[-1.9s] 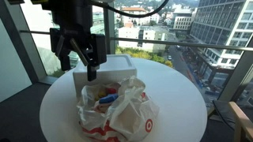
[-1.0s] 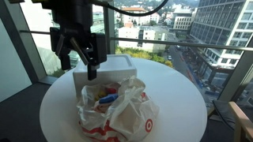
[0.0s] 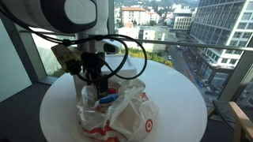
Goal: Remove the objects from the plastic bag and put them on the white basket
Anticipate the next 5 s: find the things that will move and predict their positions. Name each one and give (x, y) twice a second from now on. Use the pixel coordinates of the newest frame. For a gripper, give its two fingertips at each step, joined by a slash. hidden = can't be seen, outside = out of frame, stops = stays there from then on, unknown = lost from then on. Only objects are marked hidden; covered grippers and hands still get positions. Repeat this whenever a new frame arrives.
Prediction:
blue toy: (108, 99) (108, 99) (108, 98) (106, 89) (98, 62) (89, 34) (86, 23) (88, 43) (84, 53) (71, 75) (61, 82)
peach cloth: (111, 110) (111, 110) (111, 110) (110, 103) (108, 80) (105, 58) (105, 45) (104, 59) (102, 67) (102, 68) (102, 69)
yellow block: (101, 96) (101, 96) (101, 96) (101, 97) (101, 99) (102, 101) stops
gripper: (100, 98)/(90, 85) (115, 104)/(110, 90) (115, 108)/(113, 97) (112, 102)/(112, 98) (106, 83)/(105, 80) (100, 43)/(99, 42) (99, 25)/(97, 25) (96, 50)/(94, 49) (100, 53)/(92, 50) (92, 26)/(81, 22) (92, 25)/(81, 22)

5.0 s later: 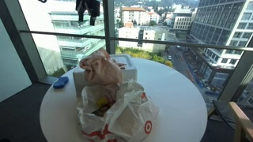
red plush radish with green leaves: hidden hidden hidden hidden hidden hidden hidden (111, 116) (107, 106) (101, 77) (95, 50)
dark-framed glasses: (104, 109) (104, 109) (104, 109) (104, 109) (104, 109) (104, 110) hidden (109, 109) hidden (110, 108) (110, 108)
gripper: (92, 25)/(81, 22) (98, 40)/(92, 36) (90, 57)/(89, 50) (98, 92)/(102, 79) (102, 98)/(107, 84) (103, 115)/(108, 100) (119, 126)/(121, 109) (120, 122)/(121, 113) (116, 105)/(117, 103) (111, 74)/(111, 72) (104, 44)/(104, 43)

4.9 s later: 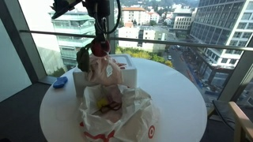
red plush radish with green leaves: (95, 51) (98, 45) (99, 53) (98, 55) (98, 54) hidden hidden hidden hidden hidden hidden
yellow block: (103, 104) (103, 104) (103, 104) (103, 104) (103, 104) (103, 104) (103, 104) (104, 105) (105, 106) (107, 107) (113, 110)
dark-framed glasses: (110, 108) (110, 108) (110, 108) (110, 108) (110, 108) (110, 108) (110, 108) (111, 109) (112, 109) (113, 111) (116, 114)
white and red plastic bag: (119, 115) (119, 115) (119, 115) (119, 115) (119, 115) (119, 115) (119, 115) (120, 115) (120, 116) (122, 116) (124, 117)
gripper: (104, 47)/(104, 46) (106, 39)/(106, 38) (107, 45)/(106, 41) (101, 41)/(100, 35) (97, 77)/(102, 66) (96, 97)/(102, 84) (94, 100)/(101, 87) (98, 109)/(103, 94) (98, 111)/(103, 97) (109, 115)/(113, 101) (114, 117)/(119, 105)

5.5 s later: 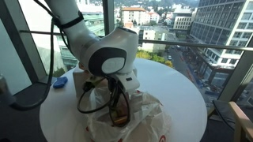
yellow block: (118, 112) (119, 112) (119, 112) (119, 112) (119, 113) (119, 113) (119, 112) (119, 109) (109, 80) (99, 55) (94, 45)
dark-framed glasses: (118, 118) (118, 118) (118, 118) (118, 118) (118, 118) (118, 119) (118, 119) (118, 117) (106, 96) (95, 75) (90, 63)
orange-brown oblong toy: (121, 120) (121, 120) (121, 120) (121, 120) (121, 120) (121, 121) (121, 120) (121, 117) (110, 88) (99, 62) (94, 51)
gripper: (112, 110)/(114, 107) (113, 101)/(114, 98) (115, 102)/(117, 95) (121, 109)/(124, 96) (124, 121)/(124, 106) (125, 123)/(123, 107) (124, 124)/(121, 111) (122, 122)/(121, 110) (112, 99)/(113, 88) (102, 67)/(104, 59) (97, 52)/(97, 47)

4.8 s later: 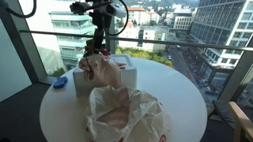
yellow block: (91, 43) (99, 48) (106, 53) (109, 55) (109, 55) (109, 55) hidden hidden hidden hidden hidden
dark-framed glasses: (89, 63) (91, 64) (93, 65) (94, 65) (94, 65) (94, 65) (94, 65) (94, 65) hidden hidden hidden
orange-brown oblong toy: (92, 49) (97, 53) (102, 57) (104, 58) (104, 58) (104, 58) hidden hidden hidden hidden hidden
white and red plastic bag: (127, 117) (127, 117) (127, 117) (127, 117) (127, 117) (127, 117) (127, 117) (127, 117) (129, 117) (133, 118) (135, 118)
gripper: (96, 54)/(97, 49) (102, 55)/(101, 51) (104, 62)/(102, 57) (102, 51)/(99, 47) (106, 57)/(107, 52) (102, 79)/(109, 70) (100, 90)/(109, 78) (104, 103)/(112, 90) (121, 115)/(126, 101) (133, 118)/(139, 104) (123, 114)/(131, 101)

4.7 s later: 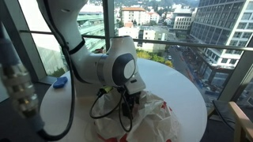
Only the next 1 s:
gripper: (131, 118)/(137, 104) (122, 110)/(130, 97) (111, 97)/(121, 85)

